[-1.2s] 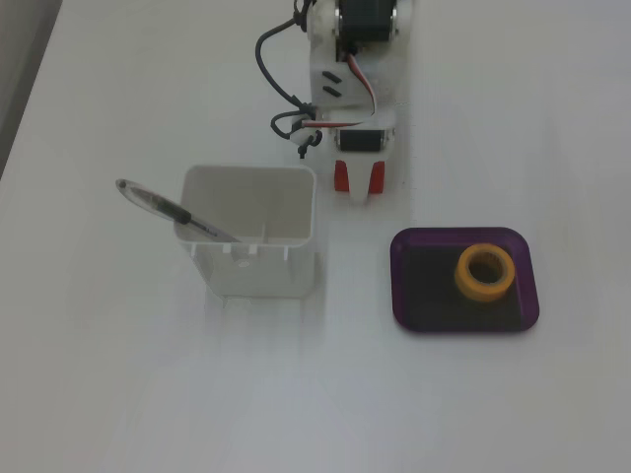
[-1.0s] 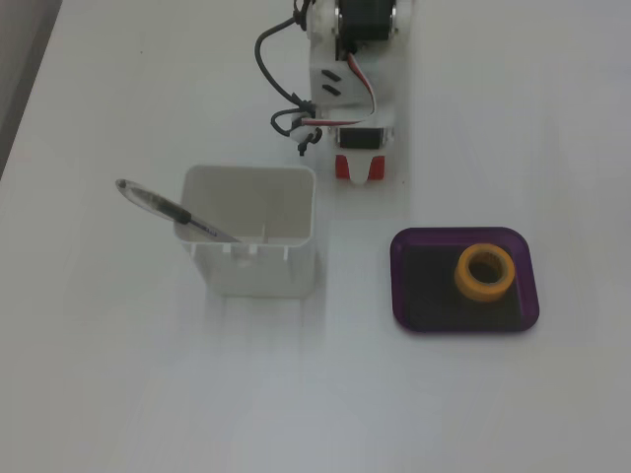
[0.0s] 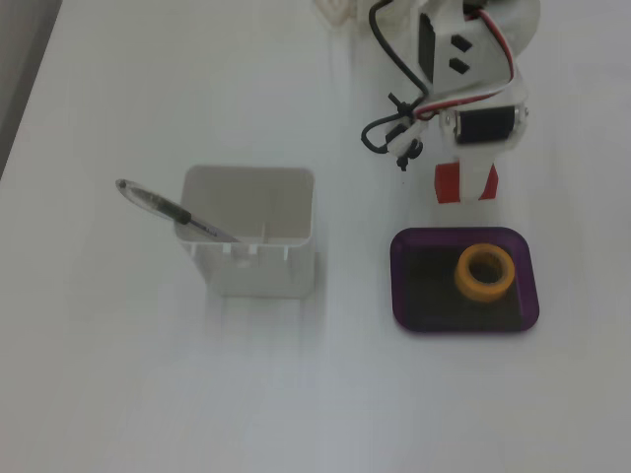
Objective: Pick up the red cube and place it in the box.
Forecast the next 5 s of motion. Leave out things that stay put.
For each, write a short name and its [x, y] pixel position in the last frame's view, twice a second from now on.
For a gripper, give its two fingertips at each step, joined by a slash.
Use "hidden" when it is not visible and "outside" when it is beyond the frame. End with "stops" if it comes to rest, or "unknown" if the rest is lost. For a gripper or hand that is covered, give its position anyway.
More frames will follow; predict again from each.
red cube: [465, 182] [427, 228] [426, 238] [425, 245] [425, 251] [422, 269] stops
gripper: [465, 182]/[467, 188] [423, 225]/[424, 232] [429, 233]/[429, 240] [423, 236]/[423, 243] [425, 238]/[425, 245] [430, 228]/[431, 247] [440, 180]/[442, 198] [402, 74]/[402, 88] [364, 102]/[360, 113] [363, 109]/[360, 116] [363, 114]/[360, 119]

